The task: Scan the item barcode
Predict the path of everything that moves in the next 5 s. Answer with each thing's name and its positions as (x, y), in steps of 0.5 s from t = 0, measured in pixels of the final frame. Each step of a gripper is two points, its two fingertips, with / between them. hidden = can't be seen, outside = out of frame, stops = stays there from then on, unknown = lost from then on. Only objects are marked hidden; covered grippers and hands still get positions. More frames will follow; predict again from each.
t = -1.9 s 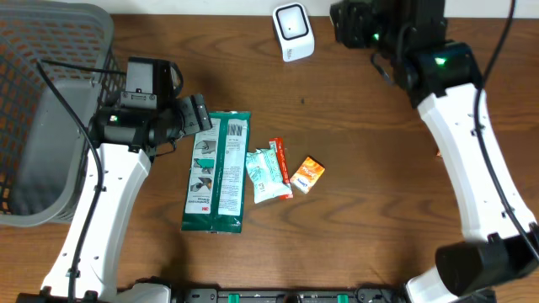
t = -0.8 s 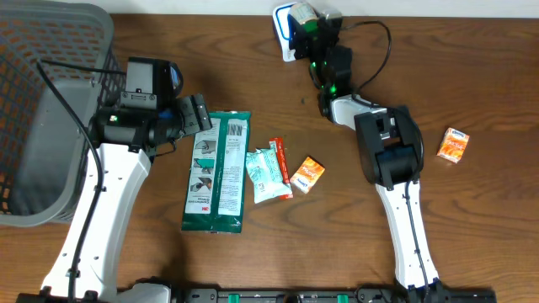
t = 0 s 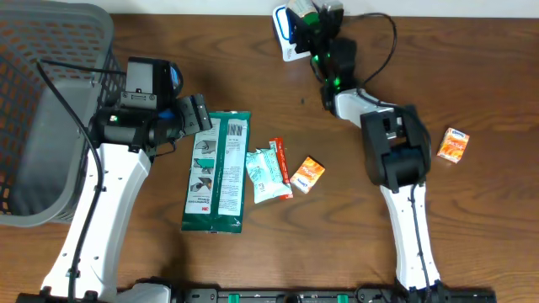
jar with green lid: (305, 10) hidden hidden hidden (461, 142) stops
small orange packet: (307, 174) (307, 174) (307, 174) (307, 174) (307, 174) (307, 174) (307, 174) (307, 174) (309, 176) (314, 182) (317, 185)
small orange packet: (453, 145) hidden hidden hidden (489, 153) stops
robot's right gripper: (291, 10)/(311, 7) (329, 16)/(356, 15) (376, 126)/(401, 127) (437, 139)/(461, 146) (443, 124)/(481, 139) (420, 77)/(450, 94) (318, 133)/(340, 138) (293, 160)/(315, 155) (290, 153)/(292, 152) (312, 168)/(316, 166) (326, 162)/(326, 162)

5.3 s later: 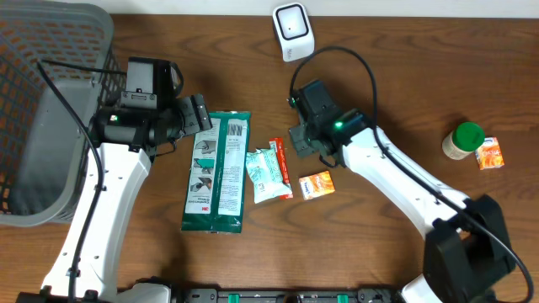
small orange packet: (317, 185) (317, 185) (321, 186) (325, 186) (331, 187) stops
robot's right gripper: (302, 135)/(302, 135) (286, 169)/(286, 169) (296, 183)/(296, 183) (309, 173)/(309, 173) (320, 169)/(320, 169) (302, 167)/(304, 166) (308, 191)/(310, 190) (309, 175)/(309, 175) (309, 161)/(340, 150) (344, 173)/(363, 171) (339, 181)/(351, 179)

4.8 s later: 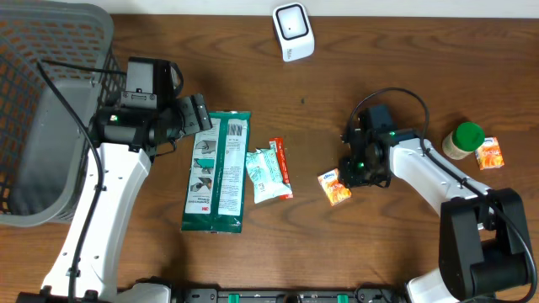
small orange packet: (334, 187) (333, 188) (332, 189) (333, 186) (334, 177) (336, 167) (337, 166) (338, 167) (340, 141) (371, 77) (340, 34)
robot's right gripper: (340, 180)/(353, 178) (338, 179)/(354, 177) (336, 181)/(348, 178) (336, 187)/(342, 186) (342, 173)/(342, 173) (342, 164)/(345, 164) (338, 179)/(349, 177) (344, 178)/(345, 178) (349, 148)/(350, 148) (380, 90)/(381, 89) (367, 46)/(368, 46)

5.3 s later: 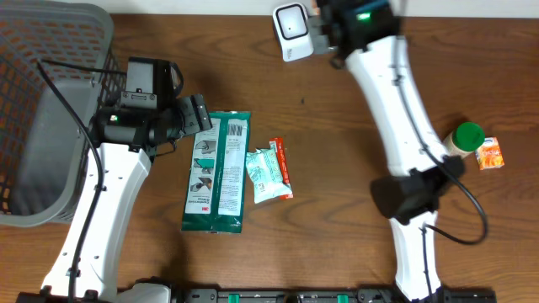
small orange packet: (323, 10) (298, 13) (301, 14) (302, 24) hidden (339, 101) (358, 115) (395, 142) (431, 168) (438, 170) (442, 170)
robot's right gripper: (332, 29)/(334, 29) (306, 26)/(306, 25) (309, 25)/(310, 24) (309, 33)/(309, 32) (322, 60)/(322, 59) (344, 88)/(345, 88) (362, 139)/(363, 139) (412, 175)/(413, 175) (407, 176)/(443, 173) (403, 175)/(445, 172) (409, 172)/(426, 172)

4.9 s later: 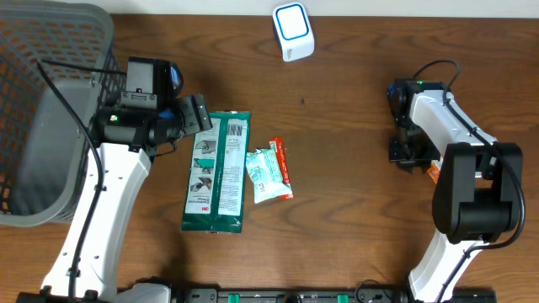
robot's left gripper: (167, 121)/(204, 111) (167, 121)/(204, 111) (167, 121)/(204, 111) (167, 121)/(204, 111) (167, 121)/(204, 111) (167, 121)/(204, 111) (167, 121)/(205, 111) (179, 124)/(197, 120) (221, 161)/(223, 160) (252, 175)/(254, 175) (252, 181)/(253, 181)
robot's right gripper: (413, 172)/(423, 172) (424, 177)/(448, 178) (398, 166)/(438, 173) (323, 150)/(354, 156) (269, 166)/(293, 162) (256, 174)/(278, 168) (257, 170)/(277, 165) (263, 166)/(280, 162) (265, 164)/(281, 162) stops

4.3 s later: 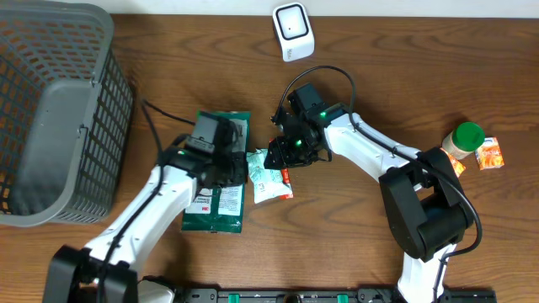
robot's left gripper: (242, 172)/(244, 172) (252, 181)/(253, 181) (252, 181)/(253, 181) (249, 182)/(251, 182) (247, 180)/(249, 180) (247, 179)/(248, 179) (246, 179)/(247, 178) (246, 157)/(250, 157) (221, 164)/(240, 162) (241, 165)/(262, 164) (247, 161)/(267, 161)
robot's right gripper: (266, 166)/(280, 165) (267, 166)/(280, 165) (269, 166)/(278, 166) (267, 165)/(276, 165) (267, 165)/(274, 165) (263, 169)/(269, 169) (267, 170)/(267, 170) (270, 168)/(270, 168) (278, 161)/(278, 161) (274, 161)/(274, 161) (268, 163)/(268, 163)

